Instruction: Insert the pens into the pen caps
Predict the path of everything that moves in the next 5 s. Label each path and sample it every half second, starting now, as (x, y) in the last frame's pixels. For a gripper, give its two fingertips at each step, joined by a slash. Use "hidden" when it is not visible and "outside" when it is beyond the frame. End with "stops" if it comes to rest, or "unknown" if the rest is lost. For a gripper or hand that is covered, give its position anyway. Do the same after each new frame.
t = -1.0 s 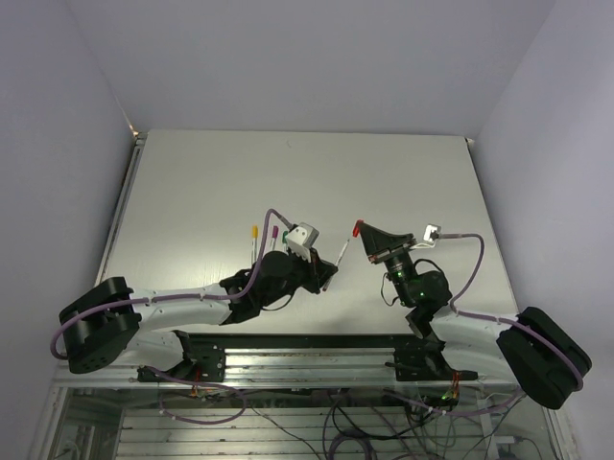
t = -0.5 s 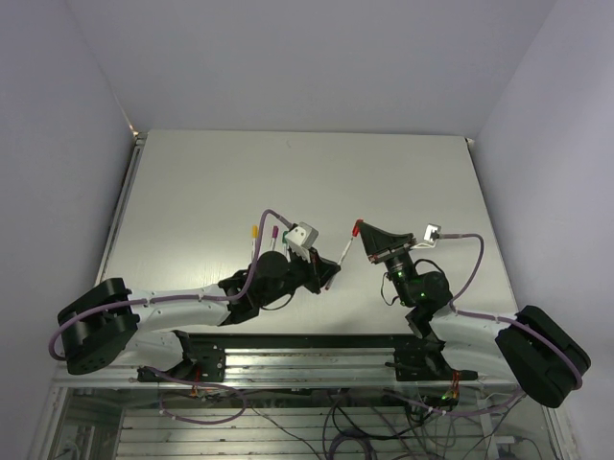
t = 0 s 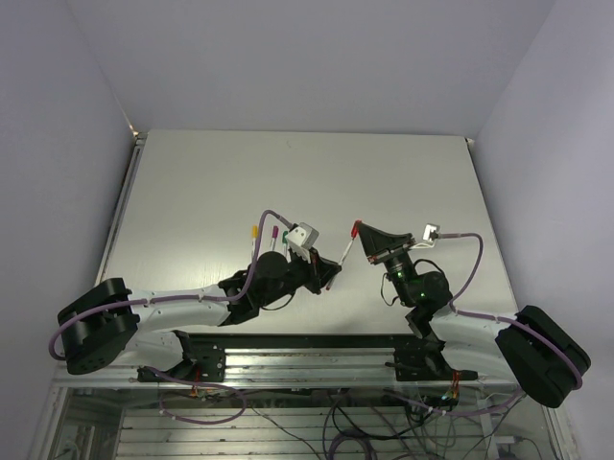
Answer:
white pen with red end: (341, 263) (336, 262) (332, 260) (326, 259) (318, 261) (313, 257) (314, 250) (319, 243) hidden (314, 244) (314, 244)
red pen cap: (356, 229) (349, 234) (342, 236) (332, 234) (323, 238) (318, 235) (318, 228) (321, 222) hidden hidden hidden
robot's left gripper: (340, 267)/(340, 267) (339, 264)/(339, 264) (333, 261)/(333, 261) (327, 258)/(327, 258) (319, 260)/(319, 260) (313, 258)/(313, 258) (315, 245)/(315, 245) (319, 244)/(319, 244) (312, 241)/(312, 241) (314, 244)/(316, 244) (309, 239)/(317, 239)
robot's right gripper: (358, 223)/(359, 223) (352, 228)/(353, 228) (346, 232)/(347, 231) (332, 231)/(333, 231) (323, 237)/(325, 236) (317, 238)/(318, 237) (314, 234)/(329, 231) (350, 225)/(368, 227) (362, 236)/(380, 241) stops

